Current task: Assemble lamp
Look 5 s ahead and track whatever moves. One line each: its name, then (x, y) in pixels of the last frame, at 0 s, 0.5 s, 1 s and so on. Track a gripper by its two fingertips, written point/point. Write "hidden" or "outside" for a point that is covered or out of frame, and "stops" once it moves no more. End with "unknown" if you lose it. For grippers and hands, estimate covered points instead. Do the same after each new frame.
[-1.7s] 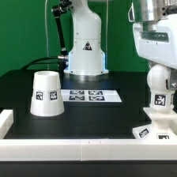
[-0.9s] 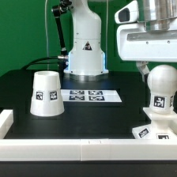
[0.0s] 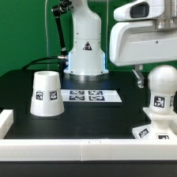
white lamp bulb: (162, 88) (162, 88) (162, 88) (162, 88) (162, 88) (162, 89) (160, 89) (159, 90) (159, 90) (159, 90) (160, 90)
white lamp base: (160, 128) (160, 128) (160, 128) (160, 128) (160, 128) (159, 128) (157, 129) (155, 129) (154, 129) (155, 129) (157, 130)
gripper: (148, 86)/outside (154, 87)/outside (162, 89)/(165, 83) (165, 91)/(154, 83) (172, 92)/(150, 85) (170, 92)/(153, 85) (165, 91)/(154, 86) (154, 91)/(159, 87) (149, 90)/(165, 88) (146, 89)/(170, 89) (146, 90)/(175, 90)

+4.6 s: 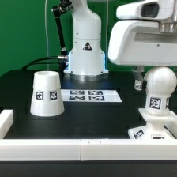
white lamp bulb: (159, 90) (161, 90) (162, 90) (162, 89) (164, 90) stops
white lamp base: (155, 129) (158, 130) (161, 130) stops
gripper: (144, 89)/(171, 89) (146, 90)/outside (147, 89)/outside (152, 88)/outside (150, 88)/outside (148, 89)/outside (150, 91)/outside (155, 93)/(174, 88) (164, 95)/(161, 89) (175, 96)/(159, 90) (172, 96)/(157, 91)

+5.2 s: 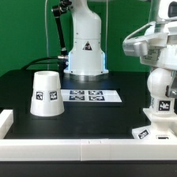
white lamp bulb: (163, 91) (155, 91) (159, 91) (161, 90) stops
white lamp base: (159, 130) (151, 130) (156, 129) (157, 129) stops
gripper: (170, 96)/(156, 91) (156, 95)/(155, 91) (153, 94)/(166, 92) (149, 92)/(171, 92) (146, 91)/outside (146, 91)/outside (146, 92)/outside (145, 90)/outside (129, 72)/(163, 71) (120, 73)/(154, 72) (77, 75)/(107, 75)

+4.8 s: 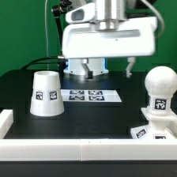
white lamp shade: (47, 94) (47, 94) (47, 94) (47, 94) (47, 94) (47, 95) (48, 96) (50, 95) (70, 88) (90, 75) (109, 59)
gripper: (91, 78)/(122, 78) (76, 76)/(106, 75) (69, 72)/(97, 72) (53, 69)/(80, 69) (42, 78)/(69, 79) (46, 81)/(68, 83) (55, 82)/(59, 82) (56, 82)/(58, 82) (85, 75)/(87, 75) (110, 52)/(113, 51) (110, 50)/(112, 49)

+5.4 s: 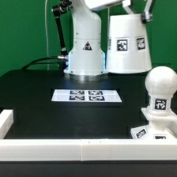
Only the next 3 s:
white lamp shade: (129, 45) (154, 54) (162, 72) (160, 86) (159, 93) stops
gripper: (143, 23)/(146, 22) outside outside (175, 64)/outside (162, 63)/outside (157, 55)/outside (166, 63)/outside

